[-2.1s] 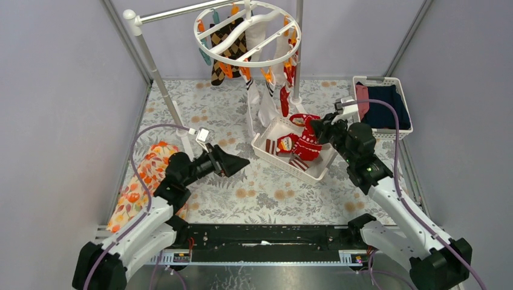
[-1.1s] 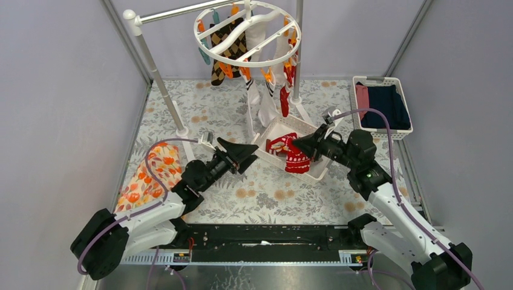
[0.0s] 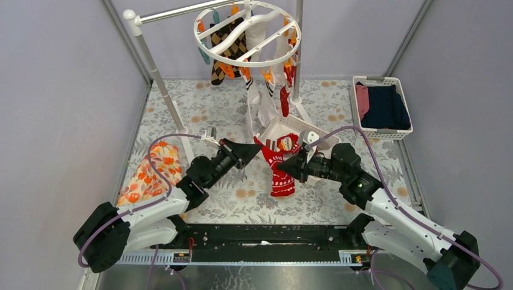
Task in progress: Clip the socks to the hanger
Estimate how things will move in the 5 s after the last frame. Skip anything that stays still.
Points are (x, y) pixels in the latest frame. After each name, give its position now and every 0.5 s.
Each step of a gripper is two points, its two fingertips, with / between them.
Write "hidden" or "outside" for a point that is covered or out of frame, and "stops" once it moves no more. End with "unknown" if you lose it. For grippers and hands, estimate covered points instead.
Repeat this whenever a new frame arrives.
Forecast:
red sock with white pattern: (278, 170) (271, 171) (252, 167) (242, 174) (243, 176) (244, 178) (245, 179) (247, 177) (248, 176) (249, 170) (249, 165)
robot's left gripper: (262, 144)/(262, 144) (260, 146)/(260, 146) (250, 159)/(250, 159) (243, 173)/(243, 173) (241, 180)/(241, 180) (236, 173)/(236, 173) (240, 171)/(240, 171) (240, 169)/(240, 169) (240, 167)/(240, 167) (219, 125)/(238, 134) (207, 91)/(221, 89)
robot's right gripper: (277, 166)/(277, 166) (273, 175)/(278, 161) (269, 176)/(276, 155) (259, 178)/(263, 155) (252, 182)/(250, 159) (256, 186)/(255, 161) (249, 188)/(249, 167) (249, 180)/(250, 166) (251, 170)/(251, 170) (251, 162)/(251, 162) (250, 159)/(250, 159)

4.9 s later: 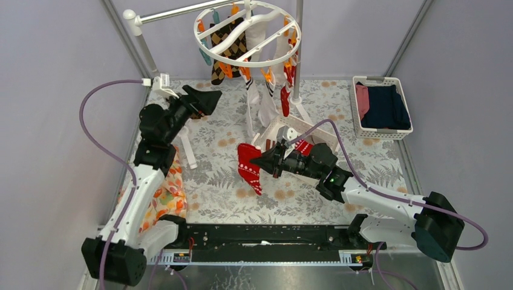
red sock with white pattern: (249, 165) (250, 164) (251, 163) (252, 162) (252, 162) (250, 159) (240, 138) (238, 116) (232, 107) (227, 106) (230, 102)
robot's left gripper: (206, 93)/(221, 91) (212, 79)/(226, 79) (217, 68)/(232, 67) (219, 66)/(232, 65) (219, 63)/(231, 62) (223, 62)/(227, 62) (223, 62)/(226, 62) (221, 61)/(224, 61) stops
robot's right gripper: (250, 159)/(250, 159) (250, 158)/(250, 158) (251, 157)/(251, 157) (251, 156)/(251, 156) (251, 156)/(251, 156) (252, 155)/(252, 155) (238, 129)/(238, 129) (237, 107)/(237, 107) (232, 98)/(232, 98) (224, 103)/(224, 103) (225, 103)/(225, 103)

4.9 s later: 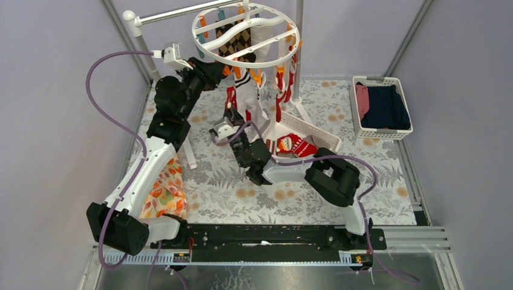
red sock with white pattern: (231, 103) (225, 101) (224, 98) (228, 96) (228, 95) (229, 94) (231, 92) stops
robot's right gripper: (228, 101)/(228, 101) (217, 99)/(217, 99) (217, 94)/(217, 94) (223, 90)/(223, 90) (223, 89)/(223, 89) (224, 87)/(224, 87) stops

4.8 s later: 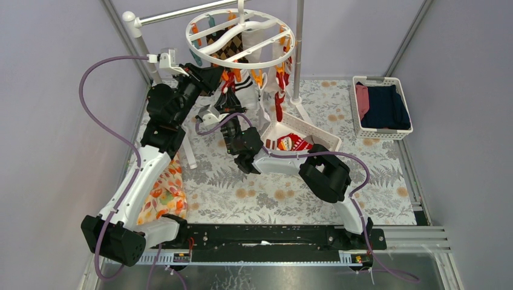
red sock with white pattern: (230, 90) (229, 90) (228, 91) (231, 97) (233, 102) (240, 106) (242, 106) (256, 100) (271, 95) (285, 90) (287, 89)
robot's left gripper: (217, 65)/(220, 65) (218, 68)/(221, 68) (217, 69)/(222, 69) (210, 69)/(226, 69) (195, 94)/(215, 94) (202, 129)/(219, 130) (213, 121)/(224, 120) (252, 113)/(260, 113) (281, 100)/(288, 100) (284, 112)/(292, 113) (271, 128)/(279, 132)
robot's right gripper: (227, 83)/(227, 83) (225, 84)/(225, 84) (223, 85)/(223, 85) (221, 86)/(226, 84) (223, 116)/(241, 104) (244, 135)/(266, 116) (263, 139)/(283, 123) (268, 145)/(288, 130) (278, 144)/(299, 130) (284, 142)/(305, 129) (283, 141)/(305, 129)

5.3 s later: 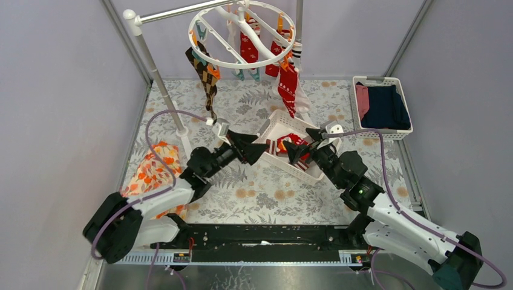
red sock with cartoon face: (295, 146) (295, 146) (295, 146) (295, 146) (296, 144) (299, 138) (296, 129) (287, 134) (282, 136) (274, 146) (252, 156)
robot's left gripper: (258, 135)/(268, 143) (228, 141)/(244, 148) (226, 155)/(242, 160) (225, 156)/(240, 161) (228, 161)/(242, 165) (238, 162)/(246, 166) (248, 160)/(255, 163) (271, 146)/(274, 148) (282, 138)/(284, 139) (272, 139)/(272, 139) (258, 145)/(258, 145)
robot's right gripper: (284, 140)/(305, 129) (295, 133)/(312, 129) (290, 146)/(300, 147) (287, 143)/(294, 144) (292, 143)/(292, 143) (299, 129)/(299, 129) (300, 125)/(300, 125) (291, 130)/(291, 130) (289, 130)/(289, 130) (286, 142)/(294, 133) (271, 168)/(275, 145)

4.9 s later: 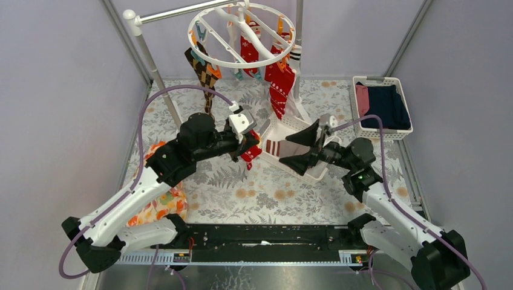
red sock with cartoon face: (250, 150) (257, 174) (254, 176) (256, 171) (261, 153) (265, 152) (265, 167) (264, 175) stops
robot's left gripper: (259, 141)/(259, 141) (247, 168)/(247, 168) (244, 166)/(244, 166) (242, 160)/(242, 160) (216, 131)/(237, 149) (218, 114)/(240, 121) (229, 145)/(231, 144) (247, 154)/(245, 153) (254, 158)/(253, 156) stops
robot's right gripper: (279, 159)/(285, 138) (262, 170)/(263, 144) (252, 186)/(248, 161) (250, 168)/(250, 167) (261, 142)/(261, 142) (258, 135)/(258, 135) (262, 158)/(262, 158) (258, 166)/(258, 166) (256, 169)/(256, 169) (262, 176)/(262, 176) (261, 177)/(263, 168)

